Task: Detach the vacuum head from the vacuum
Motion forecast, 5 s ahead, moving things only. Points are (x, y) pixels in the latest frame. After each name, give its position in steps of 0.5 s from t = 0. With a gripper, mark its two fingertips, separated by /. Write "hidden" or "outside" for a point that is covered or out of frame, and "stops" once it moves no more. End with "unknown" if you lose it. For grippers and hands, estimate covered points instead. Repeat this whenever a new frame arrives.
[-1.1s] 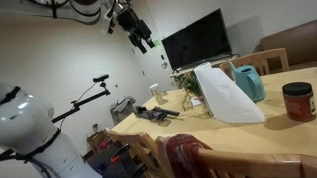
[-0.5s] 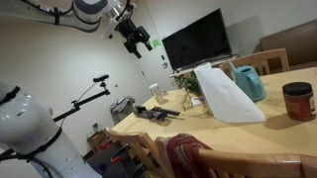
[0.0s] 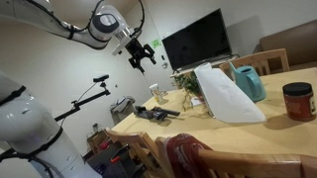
gripper: (155, 64)/(144, 72) (155, 64)/(144, 72) (157, 76)/(147, 82) (155, 92)/(150, 94) (153, 92)/(152, 93) (150, 102)/(150, 103) (152, 107)/(152, 107) (152, 107)/(152, 108) (152, 109)/(152, 109) stops

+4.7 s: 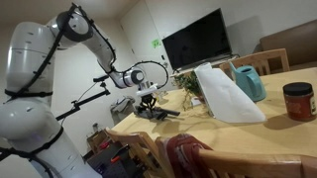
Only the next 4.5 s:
black vacuum head: (159, 115) (159, 115) (159, 115) (159, 116) (159, 117) (159, 117) (160, 117) (161, 120) (162, 123) (162, 123)
gripper: (152, 112)/(152, 112) (153, 111)/(153, 111) (153, 111)/(153, 111) (153, 112)/(153, 112) (153, 112)/(153, 112) (153, 113)/(153, 113) (154, 113)/(153, 113) (156, 115)/(156, 115) (158, 118)/(158, 118) (156, 117)/(155, 117)

